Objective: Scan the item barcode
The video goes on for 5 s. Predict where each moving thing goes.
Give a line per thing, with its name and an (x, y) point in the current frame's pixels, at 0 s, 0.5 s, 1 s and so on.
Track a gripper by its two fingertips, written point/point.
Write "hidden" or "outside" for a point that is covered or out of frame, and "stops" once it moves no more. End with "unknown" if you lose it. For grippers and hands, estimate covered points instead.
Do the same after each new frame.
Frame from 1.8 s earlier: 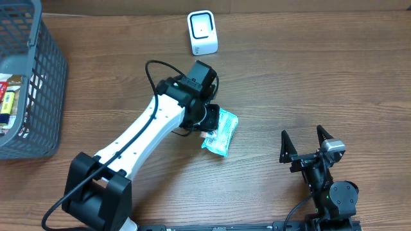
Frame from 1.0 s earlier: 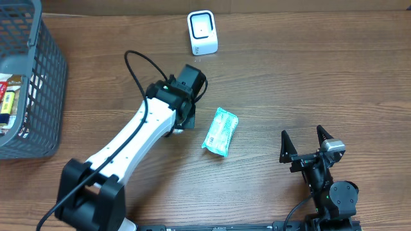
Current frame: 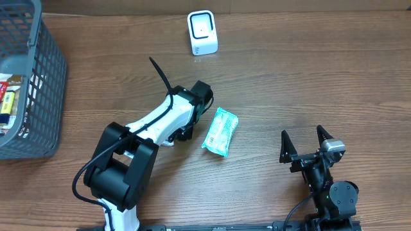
robot's left gripper: (161, 132)/(172, 134) (165, 125)/(176, 128) (157, 113)/(172, 114) (156, 129)/(167, 129) (159, 135)/(171, 135) (158, 135)/(170, 135) (154, 133)/(168, 132) (156, 133)/(167, 132) (157, 132)/(165, 132) (157, 132)/(166, 131) (159, 136)/(169, 136)

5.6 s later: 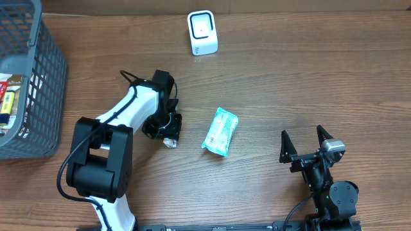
small orange box: (170, 135) (178, 133) (186, 132) (189, 131) (189, 131) (189, 131) (189, 131) hidden hidden hidden (189, 131)
teal wipes packet: (220, 132) (220, 132) (220, 132) (220, 132) (220, 132) (220, 132) (220, 132) (220, 131) (220, 131) (219, 127) (210, 112)
robot's left gripper: (171, 139)/(176, 139) (182, 137)/(188, 138) (183, 132)/(192, 134) (177, 126)/(193, 127) (175, 92)/(202, 92) (194, 105)/(221, 107) (206, 121)/(237, 129) (210, 127)/(239, 135) (212, 134)/(230, 138) (216, 126)/(227, 128) (201, 108)/(213, 110)

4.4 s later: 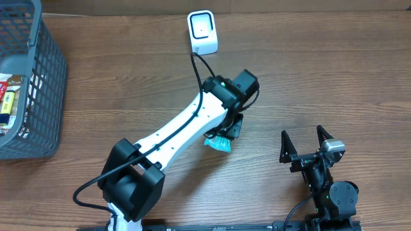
small orange box: hidden (189, 131) (189, 131) hidden hidden hidden (175, 132) (175, 132) (175, 132) (177, 133) (181, 135)
teal wipes packet: (220, 130) (212, 115) (197, 122) (194, 136) stops
green-lidded Knorr jar: hidden (222, 137) (222, 137) (222, 137) (227, 137) (250, 138) stops
robot's left gripper: (215, 131)/(227, 133) (205, 111)/(218, 113) (191, 114)/(203, 116) (194, 120)/(206, 122) (195, 138)/(207, 139) (225, 140)/(235, 141) (173, 103)/(181, 103) (150, 124)/(154, 124) (159, 134)/(161, 134) (166, 136)/(168, 135) (172, 137)/(175, 137)

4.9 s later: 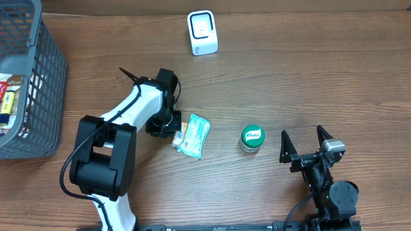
small orange box: (180, 135) (188, 136) (197, 137) (202, 137) stops
teal wipes packet: (194, 136) (201, 136) (210, 136) (215, 136) stops
robot's left gripper: (170, 137)/(172, 136) (177, 139)/(181, 139) (186, 139)/(189, 139) (193, 138)/(196, 138) (189, 138)/(193, 138) (166, 91)/(169, 91) (36, 20)/(70, 9) outside outside/(1, 81) outside/(10, 103) outside/(21, 102)

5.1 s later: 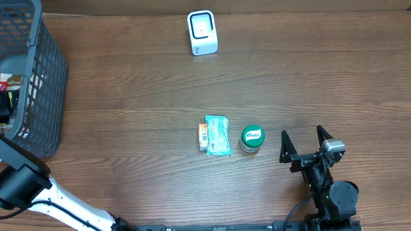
beige and brown snack pouch: (13, 106) (14, 107) (13, 108) (10, 107) (3, 88) (23, 56) (86, 63) (159, 108) (167, 128) stops
red stick packet: (1, 101) hidden hidden hidden hidden hidden hidden hidden hidden hidden (152, 128)
robot's left gripper: outside/(20, 99) outside/(29, 104) (9, 112)/(28, 109) (15, 107)/(16, 106) outside/(1, 86) outside (91, 64)/(93, 63) (159, 117)/(160, 117) (167, 130)/(168, 130) (166, 128)/(167, 128) (158, 129)/(173, 129)

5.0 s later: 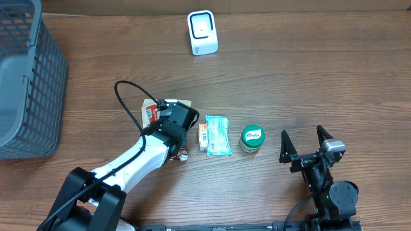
robot's left gripper: (158, 129)/(173, 129) (158, 114)/(174, 114) (165, 125)/(169, 125) (171, 139)/(173, 139) (174, 140)/(176, 140) (169, 104)/(173, 104) (71, 80)/(90, 72) (39, 92)/(75, 71) stops
robot's right gripper: (284, 132)/(317, 127) (284, 132)/(317, 127) (284, 132)/(317, 127) (284, 132)/(317, 127) (284, 132)/(317, 127) (284, 132)/(317, 127) (284, 132)/(317, 127) (284, 132)/(317, 127) (284, 132)/(317, 127) (283, 133)/(315, 127) (294, 135)/(329, 133)

